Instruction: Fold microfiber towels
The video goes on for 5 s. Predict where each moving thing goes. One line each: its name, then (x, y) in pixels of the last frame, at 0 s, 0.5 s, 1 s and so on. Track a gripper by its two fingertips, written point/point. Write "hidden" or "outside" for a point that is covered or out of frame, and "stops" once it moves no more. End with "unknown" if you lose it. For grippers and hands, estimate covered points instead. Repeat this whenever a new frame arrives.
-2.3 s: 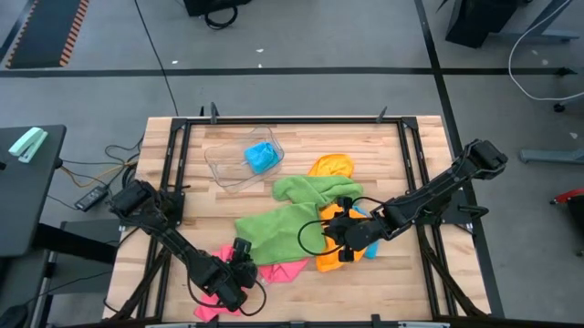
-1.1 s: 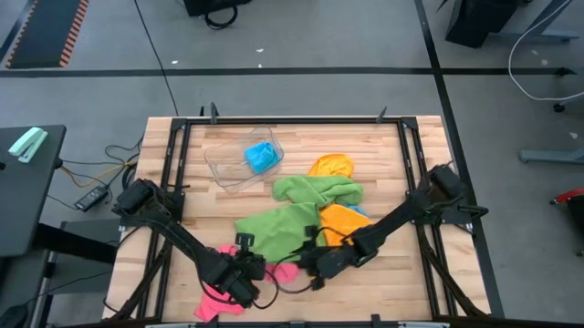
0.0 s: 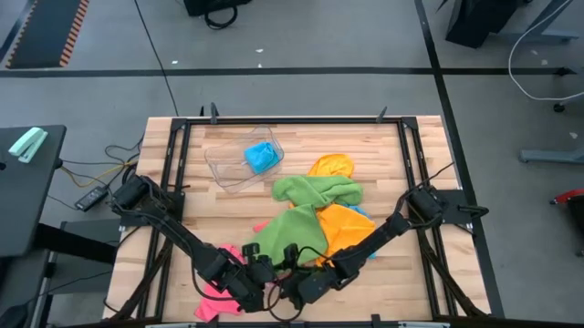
green microfiber towel: (290, 239) (290, 239) (289, 245) (289, 245) (289, 251) (293, 264) (298, 272) (303, 283) (308, 292) (315, 298) (313, 280)
robot's left gripper: (270, 278)/(270, 279) (272, 274)/(272, 280) (256, 271)/(256, 282) (254, 255)/(252, 267) (248, 267)/(248, 268) (257, 294)/(257, 294) (256, 288)/(255, 295) (262, 282)/(261, 293) (282, 281)/(284, 298) (294, 296)/(296, 314) (296, 294)/(298, 316)
robot's right gripper: (273, 282)/(271, 268) (272, 276)/(272, 275) (286, 279)/(286, 278) (287, 280)/(287, 280) (286, 289)/(285, 286) (297, 304)/(296, 302) (299, 303)/(298, 301) (305, 293)/(305, 290) (306, 281)/(305, 277) (316, 286)/(316, 283) (318, 273)/(318, 269)

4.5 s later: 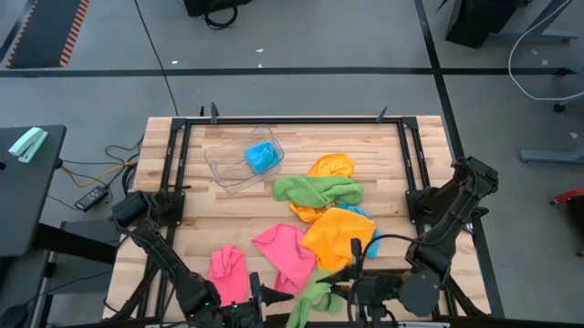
green microfiber towel: (315, 298) (313, 280) (312, 284) (315, 267) (311, 273) (306, 278) (309, 278) (308, 274) (298, 271) (294, 259) (294, 241)
robot's left gripper: (294, 296)/(296, 314) (296, 294)/(298, 316) (300, 281)/(305, 302) (296, 279)/(301, 293) (287, 280)/(289, 285) (282, 285)/(282, 285) (296, 293)/(296, 293) (285, 263)/(285, 264) (265, 276)/(264, 277) (276, 225)/(276, 226) (274, 204)/(274, 205)
robot's right gripper: (316, 286)/(316, 283) (318, 273)/(318, 269) (315, 264)/(316, 260) (317, 259)/(317, 256) (317, 257)/(318, 253) (317, 267)/(317, 264) (321, 273)/(320, 270) (325, 264)/(324, 261) (318, 278)/(317, 275) (311, 239)/(311, 236) (315, 216)/(314, 214)

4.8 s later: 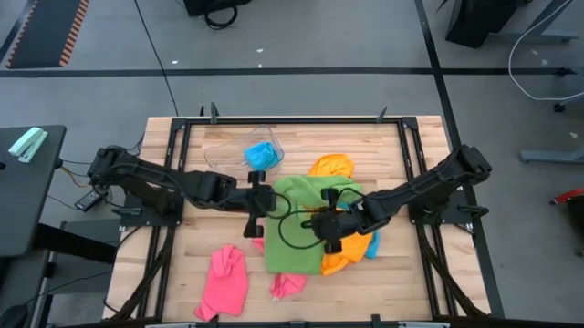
robot's left gripper: (276, 206)/(276, 206) (277, 200)/(277, 200) (273, 210)/(273, 210) (273, 212)/(273, 213) (272, 222)/(272, 222) (274, 225)/(274, 226) (276, 232)/(276, 234) (277, 233)/(276, 239) (279, 238)/(276, 250) stops
robot's right gripper: (313, 221)/(313, 218) (313, 205)/(313, 203) (316, 211)/(316, 209) (318, 216)/(317, 215) (320, 219)/(319, 218) (324, 220)/(323, 218) (325, 218)/(324, 216) (326, 218)/(324, 216) (329, 218)/(328, 217) (331, 221)/(328, 218) (333, 221)/(327, 214)

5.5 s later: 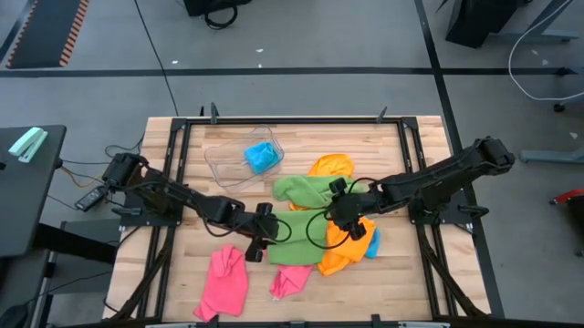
robot's left gripper: (277, 235)/(275, 244) (277, 239)/(275, 247) (273, 241)/(272, 248) (272, 233)/(270, 241) (276, 218)/(274, 225) (281, 209)/(281, 218) (276, 213)/(277, 223) (277, 211)/(278, 222) (280, 210)/(280, 221) (290, 203)/(290, 213) (294, 182)/(294, 191)
robot's right gripper: (330, 218)/(326, 209) (327, 223)/(323, 213) (323, 223)/(321, 215) (312, 229)/(311, 222) (306, 223)/(304, 216) (305, 218)/(304, 211) (306, 227)/(305, 219) (306, 230)/(305, 222) (308, 229)/(307, 221) (303, 212)/(303, 204) (299, 180)/(301, 172)

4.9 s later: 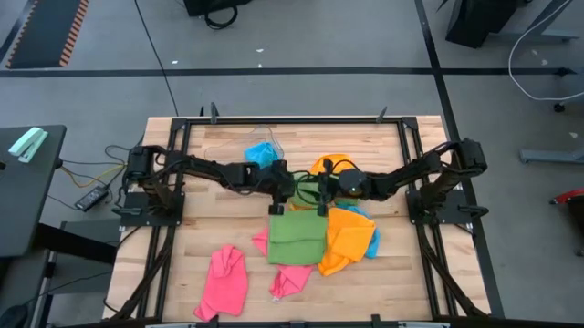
robot's left gripper: (294, 187)/(293, 196) (288, 165)/(289, 172) (299, 167)/(299, 173) (289, 182)/(289, 187) (282, 215)/(280, 221) (271, 248)/(267, 257) (269, 250)/(261, 259) (271, 249)/(263, 258) (277, 256)/(269, 263) (277, 259)/(272, 264) (278, 257)/(276, 260)
robot's right gripper: (299, 189)/(300, 181) (306, 157)/(308, 150) (305, 156)/(307, 149) (306, 166)/(308, 159) (308, 212)/(307, 204) (314, 233)/(312, 223) (314, 235)/(312, 224) (312, 232)/(310, 221) (312, 232)/(310, 221) (311, 240)/(308, 229) (314, 269)/(310, 259)

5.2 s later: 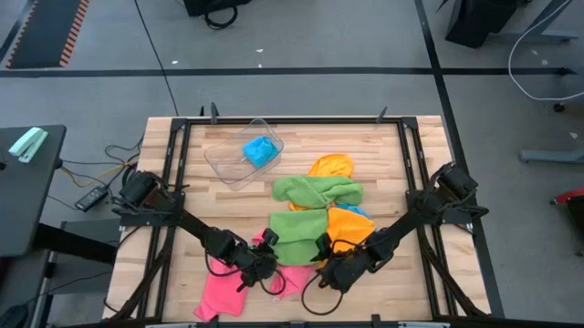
green microfiber towel: (297, 238) (297, 238) (297, 238) (297, 238) (297, 236) (298, 232) (298, 228) stops
robot's left gripper: (278, 258)/(276, 261) (278, 257)/(276, 261) (278, 257)/(276, 261) (276, 261)/(274, 264) (273, 256)/(271, 260) (272, 243)/(271, 245) (275, 228)/(274, 230) (276, 217)/(275, 218) (276, 216)/(275, 218) (276, 215)/(274, 224) (274, 221)/(272, 231)
robot's right gripper: (316, 270)/(311, 260) (321, 261)/(315, 254) (318, 258)/(316, 255) (318, 259)/(316, 257) (317, 257)/(316, 254) (316, 244)/(316, 241) (318, 233)/(318, 231) (320, 225)/(320, 222) (322, 223)/(323, 218) (328, 225)/(329, 216) (329, 224)/(330, 215)

